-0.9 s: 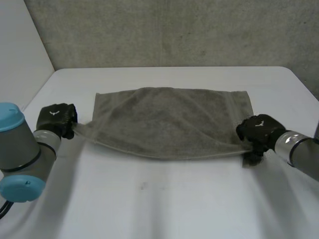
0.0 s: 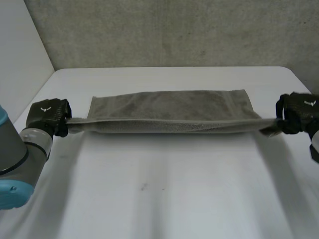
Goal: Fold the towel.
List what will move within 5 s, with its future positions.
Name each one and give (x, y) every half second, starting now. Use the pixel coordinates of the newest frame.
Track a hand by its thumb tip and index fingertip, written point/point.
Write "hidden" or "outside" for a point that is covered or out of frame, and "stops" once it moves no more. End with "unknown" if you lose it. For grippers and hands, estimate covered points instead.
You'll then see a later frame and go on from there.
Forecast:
gray towel: (173, 113) (178, 139) (179, 137) (175, 127) (177, 129) (177, 129) (181, 131) (188, 132) (202, 135) (216, 137) (195, 139)
left robot hand: (64, 132)/(69, 119) (61, 168)/(68, 155) (68, 144)/(75, 130) (87, 122)/(89, 107) (83, 109)/(85, 68) (92, 145)/(95, 104) stops
right robot hand: (282, 129)/(279, 117) (292, 172)/(276, 155) (266, 126)/(254, 113) (239, 112)/(229, 97) (251, 75)/(245, 33) (276, 148)/(265, 124) (286, 141)/(278, 126) (296, 133)/(291, 124) (304, 117)/(298, 104) (312, 101)/(305, 85) (174, 146)/(164, 135)

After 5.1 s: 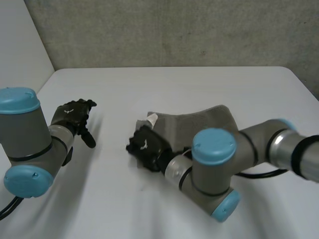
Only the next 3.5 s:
gray towel: (189, 139) (189, 139) (189, 139) (189, 139) (189, 139) (187, 140) (182, 141) (178, 143)
left robot hand: (93, 146)/(96, 105) (97, 147)/(100, 104) (101, 147)/(105, 104) (101, 146)/(105, 102) (101, 145)/(104, 100) (111, 146)/(114, 102) (129, 149)/(129, 106) (146, 153)/(145, 111)
right robot hand: (139, 158)/(129, 149) (185, 153)/(173, 130) (232, 147)/(217, 110) (239, 147)/(227, 116) (237, 148)/(227, 127) (228, 148)/(217, 127) (213, 147)/(200, 118) (199, 146)/(183, 109)

